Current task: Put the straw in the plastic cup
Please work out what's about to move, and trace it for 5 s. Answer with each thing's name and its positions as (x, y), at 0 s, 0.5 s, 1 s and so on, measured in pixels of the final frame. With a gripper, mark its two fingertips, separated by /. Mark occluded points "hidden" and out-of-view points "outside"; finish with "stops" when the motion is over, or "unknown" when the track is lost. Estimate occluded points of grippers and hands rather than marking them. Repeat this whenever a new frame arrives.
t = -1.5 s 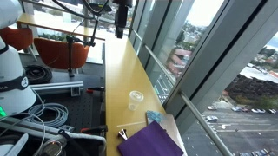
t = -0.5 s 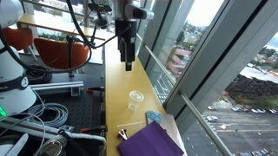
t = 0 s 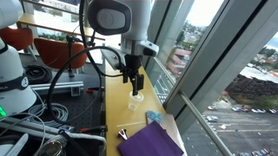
clear plastic straw: (131, 124) (131, 124) (131, 124) (131, 124) (131, 124) (131, 124) (131, 124) (131, 123) (132, 121) (133, 118) (133, 109)
gripper: (135, 94)/(126, 83) (138, 109)/(128, 98) (140, 119)/(131, 109) (142, 120)/(133, 110) (138, 120)/(129, 110) (138, 124)/(131, 113) (139, 124)/(134, 117) (137, 119)/(136, 118) (137, 119)/(136, 118) (137, 118)/(136, 117) (139, 113)/(138, 112)

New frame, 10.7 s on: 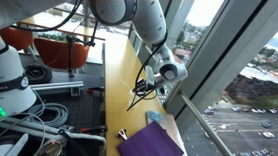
gripper: (132, 92)/(132, 91) (133, 92)/(133, 91) (131, 93)/(131, 92) (133, 93)/(133, 92) (134, 96)/(136, 89) (135, 95)/(137, 84) (136, 82)/(133, 71) (134, 82)/(126, 72) (137, 86)/(125, 78) (136, 85)/(124, 77) (135, 85)/(122, 81)

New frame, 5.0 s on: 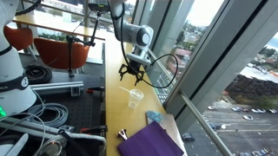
clear plastic straw: (131, 92) (131, 92) (131, 92) (131, 92) (131, 92) (132, 91) (135, 90) stops
gripper: (135, 85)/(122, 81) (130, 83)/(116, 81) (130, 83)/(116, 84) (130, 84)/(117, 86) (130, 85)/(118, 87) (134, 84)/(122, 87) (143, 81)/(131, 84) (150, 80)/(138, 84) (145, 81)/(132, 81) (145, 81)/(131, 78) (149, 80)/(137, 78)

